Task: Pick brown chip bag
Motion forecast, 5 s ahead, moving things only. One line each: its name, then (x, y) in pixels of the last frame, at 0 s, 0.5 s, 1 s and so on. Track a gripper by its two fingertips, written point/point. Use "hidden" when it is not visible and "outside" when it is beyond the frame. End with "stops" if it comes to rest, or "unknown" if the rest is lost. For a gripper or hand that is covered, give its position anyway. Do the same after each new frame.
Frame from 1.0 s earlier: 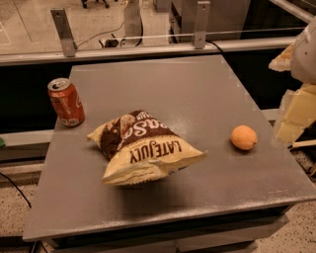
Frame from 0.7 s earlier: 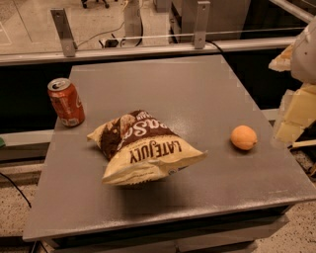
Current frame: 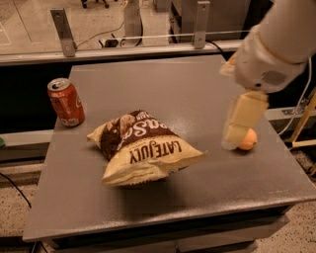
brown chip bag: (142, 149) (133, 150) (133, 150) (133, 150) (133, 150) (133, 150) (133, 150) (127, 151) (119, 155) (127, 143) (141, 111)
robot gripper with yellow fingers: (221, 72)/(228, 147) (174, 88)/(187, 158) (171, 85)/(187, 160) (166, 80)/(189, 163) (155, 85)/(189, 165) (143, 92)/(187, 166) (140, 92)/(187, 166) (126, 107)/(170, 164) (118, 129)/(151, 159) (130, 121)/(155, 144) (150, 88)/(174, 112)

